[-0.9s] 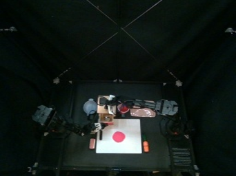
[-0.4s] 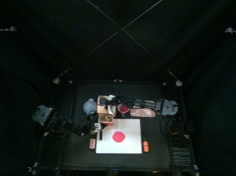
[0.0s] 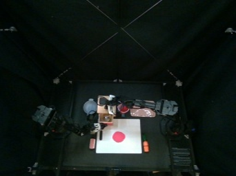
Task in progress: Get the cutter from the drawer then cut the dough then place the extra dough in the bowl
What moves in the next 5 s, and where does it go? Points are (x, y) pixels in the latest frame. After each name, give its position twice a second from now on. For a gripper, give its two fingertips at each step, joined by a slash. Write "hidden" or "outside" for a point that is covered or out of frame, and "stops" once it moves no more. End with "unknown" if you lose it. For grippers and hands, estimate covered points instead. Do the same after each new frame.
left gripper: (107, 126)/(106, 125) (107, 126)/(105, 124) (104, 129)/(103, 127) (103, 134)/(103, 131) (98, 131)/(99, 127) (95, 126)/(96, 123) (94, 125)/(95, 121) (94, 126)/(95, 123) stops
right gripper: (110, 112)/(110, 109) (110, 112)/(110, 109) (110, 112)/(110, 109) (109, 112)/(109, 109) (109, 113)/(109, 109) (109, 117)/(109, 114) (108, 120)/(108, 116) (108, 121)/(108, 117) stops

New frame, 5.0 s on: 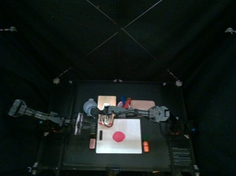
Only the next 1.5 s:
left gripper: (94, 127)/(95, 123) (94, 127)/(95, 123) (95, 125)/(95, 122) (97, 123)/(97, 120)
right gripper: (107, 120)/(107, 118) (110, 120)/(110, 118) (124, 125)/(124, 122) (135, 129)/(135, 126)

